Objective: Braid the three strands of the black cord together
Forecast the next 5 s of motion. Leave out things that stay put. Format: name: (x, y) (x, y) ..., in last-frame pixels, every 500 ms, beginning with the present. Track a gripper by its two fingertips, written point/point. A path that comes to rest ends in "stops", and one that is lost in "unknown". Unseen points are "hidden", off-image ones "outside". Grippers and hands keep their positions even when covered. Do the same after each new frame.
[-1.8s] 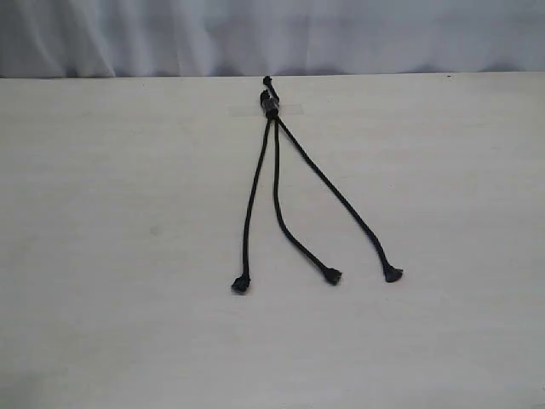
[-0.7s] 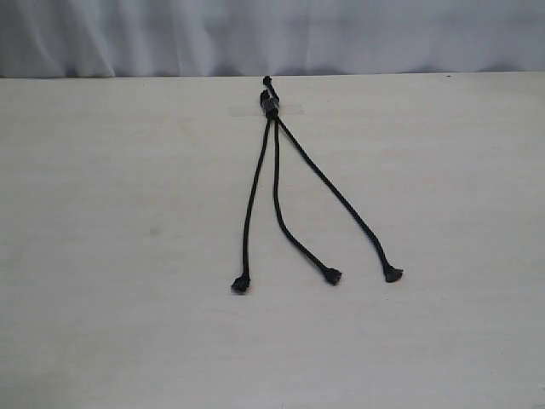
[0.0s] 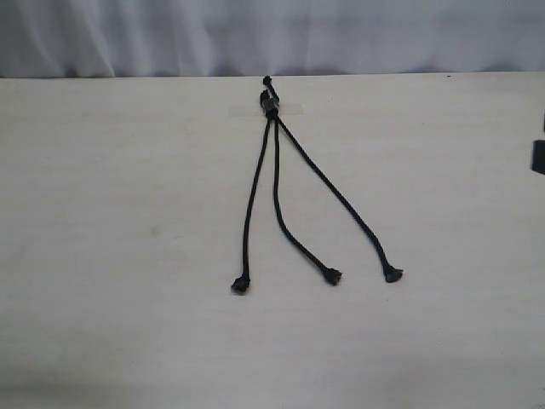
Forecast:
black three-strand cord: (291, 194) (291, 194) (291, 194) (291, 194) (268, 196) (268, 197) (303, 192) (325, 191) stops
robot's left gripper: outside (118, 167)/(118, 167) (121, 182)/(121, 182) (101, 181)/(101, 181) (100, 184)/(100, 184) (99, 188)/(99, 188) (111, 198)/(112, 198) (232, 235)/(232, 235) (323, 219)/(325, 219) (355, 250)/(386, 262) (352, 255)/(380, 266)
robot's right gripper: outside (367, 193)/(370, 192) (291, 246)/(314, 235) (299, 249)/(302, 247) (180, 252)/(193, 249) (225, 251)/(254, 236) (299, 198)/(302, 196) (377, 230)/(404, 223) (461, 180)/(501, 187) (473, 208)/(514, 217) (471, 206)/(511, 215)

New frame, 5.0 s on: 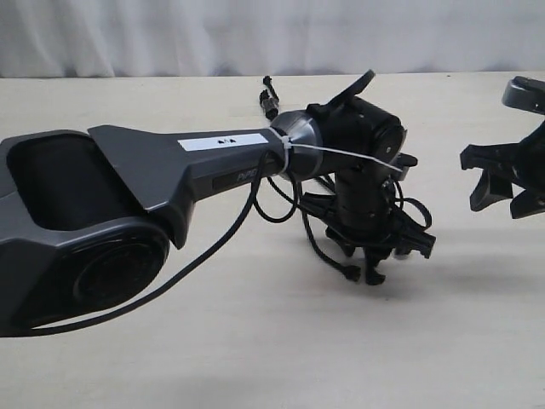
black three-strand cord: (325, 193) (318, 187) (311, 182) (296, 190) (292, 195) (291, 195) (291, 193) (291, 189) (287, 193) (288, 197) (292, 198)
robot's left gripper: (352, 255)/(380, 266) (358, 255)/(359, 256) (330, 207)/(332, 207) (256, 231)/(257, 232) (245, 239)/(266, 245) (157, 177)/(187, 178) (143, 235)/(174, 233) (144, 234)/(175, 232) (149, 224)/(179, 220) (193, 241)/(223, 243) (195, 243)/(225, 244)
robot's right gripper: (471, 206)/(511, 215) (463, 202)/(502, 212) (435, 199)/(470, 211) (412, 206)/(446, 216) (346, 216)/(382, 217) (288, 268)/(321, 248) (307, 245)/(310, 243) (354, 214)/(357, 212) (335, 271)/(338, 270) (320, 300)/(327, 299) (350, 265)/(383, 257)

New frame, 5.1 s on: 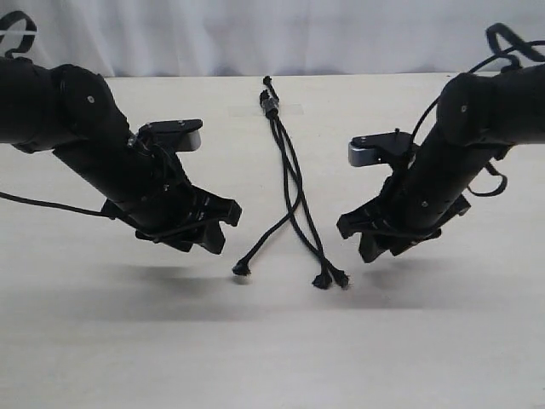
robot's left gripper: (192, 247)/(222, 249) (36, 194)/(37, 194) outside outside outside outside outside outside outside outside outside
robot's right gripper: (362, 257)/(390, 252) (469, 228)/(473, 228) (521, 150)/(525, 150) outside outside outside outside outside stops

